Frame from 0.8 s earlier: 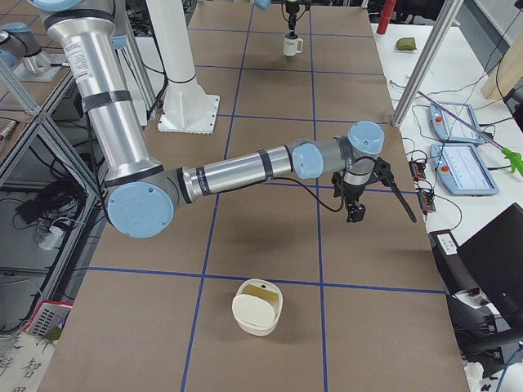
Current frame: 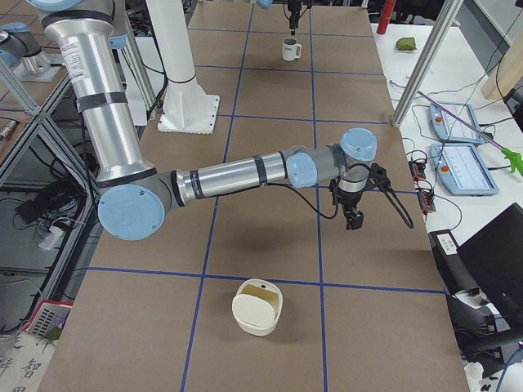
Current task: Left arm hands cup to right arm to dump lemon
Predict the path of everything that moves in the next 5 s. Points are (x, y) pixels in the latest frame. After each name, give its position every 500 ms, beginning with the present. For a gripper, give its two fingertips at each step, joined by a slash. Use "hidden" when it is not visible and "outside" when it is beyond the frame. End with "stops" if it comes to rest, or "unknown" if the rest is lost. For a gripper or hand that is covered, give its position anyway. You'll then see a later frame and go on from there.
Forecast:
robot's left gripper: (295, 31)/(292, 38) (302, 4)/(297, 11) outside outside stops
robot's right gripper: (336, 205)/(349, 228) (336, 214)/(348, 238) (324, 230)/(336, 256) (306, 255)/(317, 282) (304, 251)/(315, 278) (301, 244)/(311, 271) (298, 246)/(307, 274) stops

